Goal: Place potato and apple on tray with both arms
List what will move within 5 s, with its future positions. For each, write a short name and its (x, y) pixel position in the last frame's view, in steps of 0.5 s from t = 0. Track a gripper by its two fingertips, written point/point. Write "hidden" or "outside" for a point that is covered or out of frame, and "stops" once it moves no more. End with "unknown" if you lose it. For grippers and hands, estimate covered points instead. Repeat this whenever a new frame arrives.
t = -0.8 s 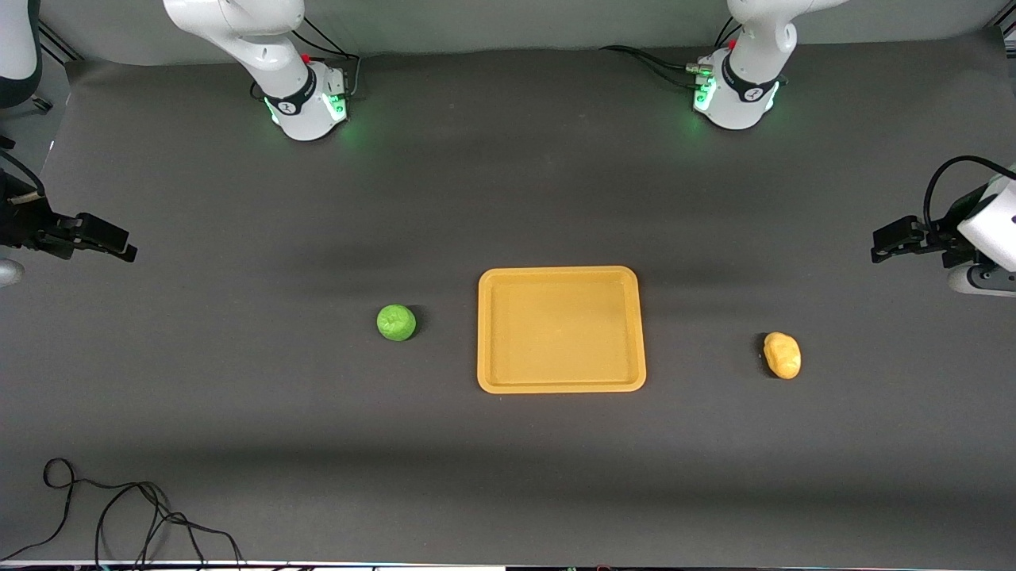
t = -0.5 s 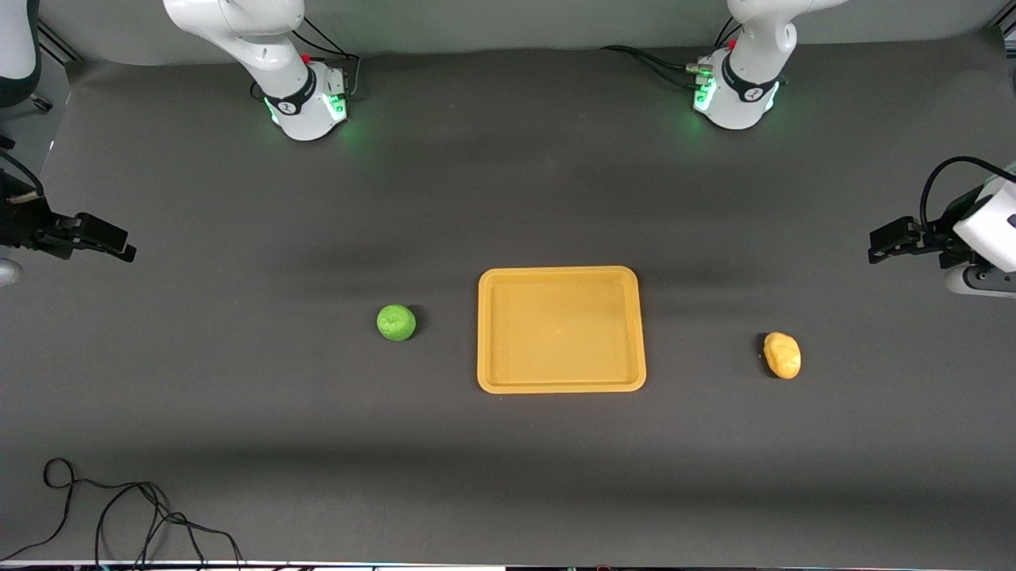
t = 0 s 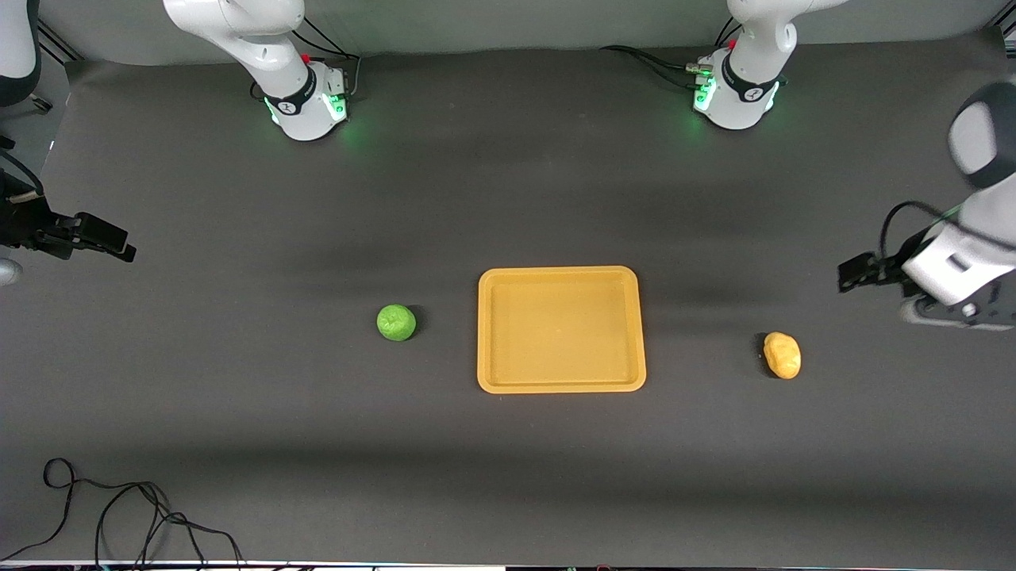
yellow potato: (781, 355) (781, 355) (781, 355) (778, 357) (733, 342) hidden hidden hidden (616, 317) stops
robot's left gripper: (842, 288)/(901, 292) (780, 317)/(825, 320) (767, 342)/(804, 346) (765, 355)/(791, 357) (740, 341)/(768, 340) (606, 311)/(634, 308) (609, 319)/(635, 316) (603, 320)/(646, 316) (659, 322)/(710, 314) (781, 282)/(845, 283) (844, 258)/(910, 265)
robot's right gripper: (73, 254)/(131, 257) (73, 254)/(131, 257) (73, 254)/(131, 257) (95, 256)/(154, 255) (102, 256)/(161, 255) (136, 257)/(194, 256) (270, 247)/(327, 251) (289, 268)/(345, 264) (344, 303)/(391, 298) (372, 317)/(414, 312) (373, 320)/(413, 316)

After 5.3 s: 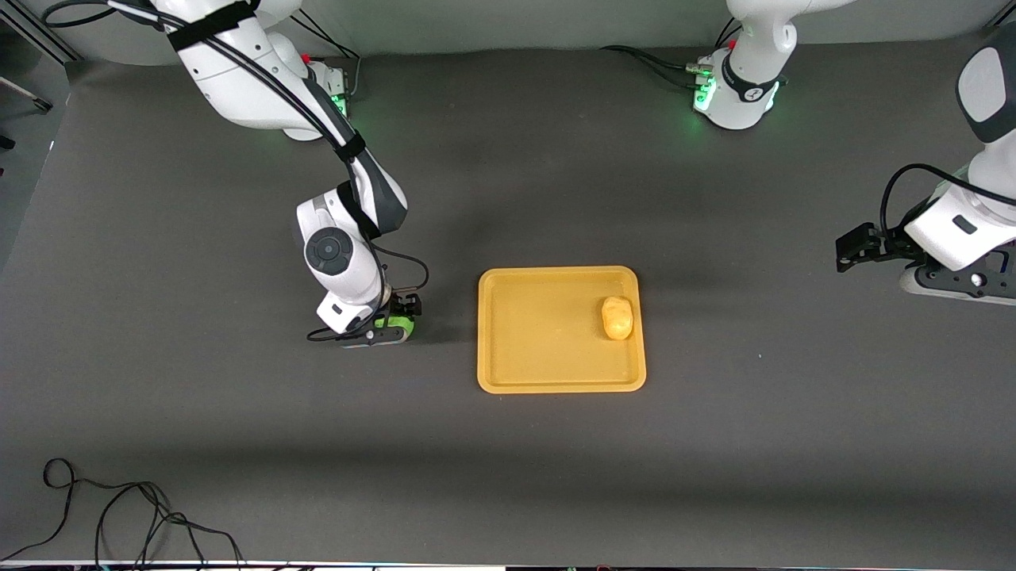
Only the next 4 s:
green apple: (395, 322) (369, 327) (441, 322) (514, 317) (550, 319) (552, 328) stops
robot's right gripper: (378, 321)/(409, 318) (348, 323)/(386, 320) (373, 310)/(418, 311) (512, 298)/(552, 300) (532, 325)/(566, 326) (535, 326)/(568, 327) (528, 317)/(573, 320) (437, 291)/(493, 302) (237, 284)/(301, 284)

